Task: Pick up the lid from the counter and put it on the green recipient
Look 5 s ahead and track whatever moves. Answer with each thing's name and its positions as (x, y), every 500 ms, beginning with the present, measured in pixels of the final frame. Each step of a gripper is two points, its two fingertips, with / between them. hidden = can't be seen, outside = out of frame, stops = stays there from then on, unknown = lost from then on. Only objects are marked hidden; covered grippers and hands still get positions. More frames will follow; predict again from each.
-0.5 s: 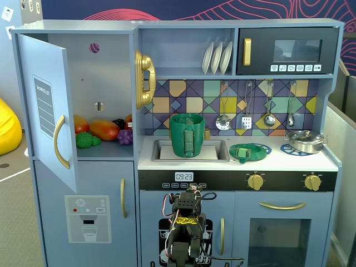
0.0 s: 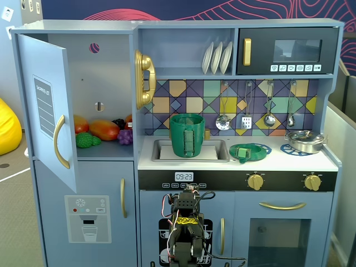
green lid: (248, 152) (248, 152) (248, 152) (248, 152) (248, 152) (248, 152) (247, 146) (228, 115) (200, 107) (186, 113) (186, 118)
black robot gripper: (187, 201)/(192, 201) (205, 184)/(213, 185) (223, 167)/(233, 168) (234, 157)/(246, 158) (238, 152)/(252, 153) (238, 152)/(248, 153) (237, 146)/(247, 147) (220, 116)/(230, 117) (195, 107)/(206, 108) (183, 112)/(194, 112) (183, 117)/(194, 117)

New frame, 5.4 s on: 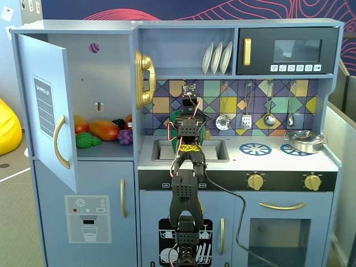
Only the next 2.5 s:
black robot gripper: (185, 117)/(196, 117) (186, 117)/(200, 118) (184, 116)/(198, 117) (184, 147)/(194, 148) (186, 188)/(193, 188) (187, 201)/(192, 201)

